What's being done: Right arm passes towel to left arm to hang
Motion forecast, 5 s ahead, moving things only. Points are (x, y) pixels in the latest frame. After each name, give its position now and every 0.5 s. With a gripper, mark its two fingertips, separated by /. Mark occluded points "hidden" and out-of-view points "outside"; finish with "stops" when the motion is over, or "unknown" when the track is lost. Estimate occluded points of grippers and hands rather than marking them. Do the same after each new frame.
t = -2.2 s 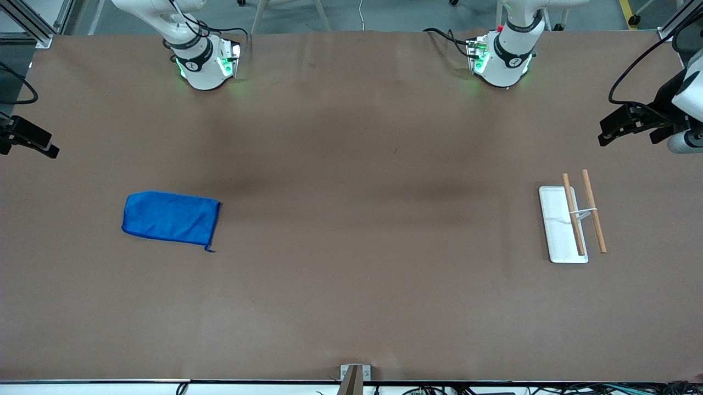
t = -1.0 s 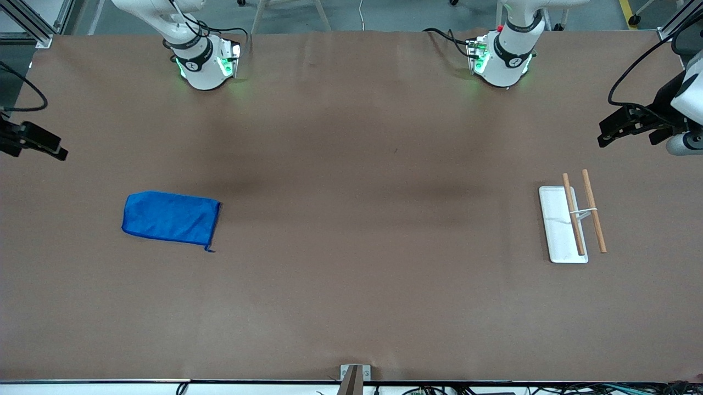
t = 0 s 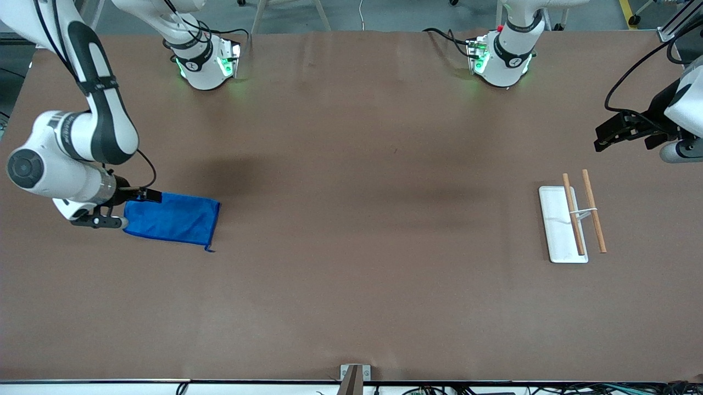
blue towel: (171, 217) (171, 217) (171, 217) (173, 218) (175, 216) (185, 212) (225, 204) (297, 191) (390, 165) (431, 138) (454, 136)
robot's left gripper: (599, 148)/(646, 146) (600, 149)/(646, 147) (600, 150)/(646, 148) (600, 150)/(646, 148) (600, 151)/(646, 148) (599, 151)/(645, 149) (600, 151)/(646, 149) (599, 151)/(645, 149) (591, 153)/(636, 152) (563, 146)/(598, 154) (534, 127)/(551, 141)
robot's right gripper: (128, 197)/(158, 199) (141, 211)/(169, 212) (148, 213)/(174, 213) (154, 213)/(171, 214) (161, 207)/(166, 208) (157, 205)/(162, 205) (213, 197)/(217, 197) (293, 185)/(296, 184) (390, 155)/(393, 154) (434, 129)/(437, 128) (455, 127)/(456, 125)

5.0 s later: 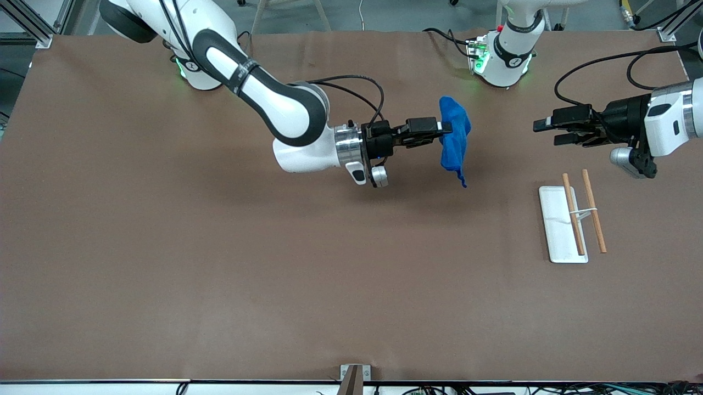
blue towel: (454, 137) (461, 126) (465, 119) (468, 114) (468, 113) (470, 112) (474, 113) (480, 119) (502, 138) (523, 158) (547, 175)
robot's left gripper: (535, 128)/(554, 141) (513, 127)/(516, 144) (482, 134)/(478, 149) (469, 127)/(459, 145) (483, 121)/(468, 142) (477, 126)/(468, 138) (483, 129)/(482, 129) (489, 129)/(488, 130) (512, 134)/(512, 134) (554, 139)/(553, 140) (582, 156)/(583, 157)
robot's right gripper: (455, 127)/(456, 125) (462, 114)/(462, 111) (470, 105)/(470, 102) (475, 100)/(474, 98) (475, 100)/(474, 97) (475, 100)/(474, 98) (475, 100)/(474, 98) (476, 112)/(475, 108) (441, 142)/(446, 133) (370, 197)/(385, 194) (265, 232)/(293, 228)

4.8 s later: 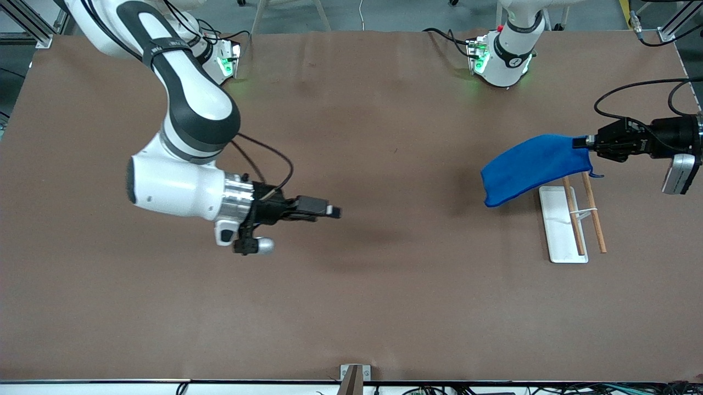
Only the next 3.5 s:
blue towel: (534, 168) (561, 182) (589, 196) (594, 203) (580, 204) (572, 204) stops
robot's left gripper: (572, 145)/(572, 146) (598, 167)/(598, 167) (643, 188)/(644, 188) (657, 196)/(658, 197) (665, 198)/(674, 203) (683, 196)/outside (664, 172)/outside (631, 138)/(678, 141)
robot's right gripper: (321, 216)/(343, 213) (198, 238)/(231, 237) (73, 215)/(115, 215) (1, 143)/(46, 148) stops

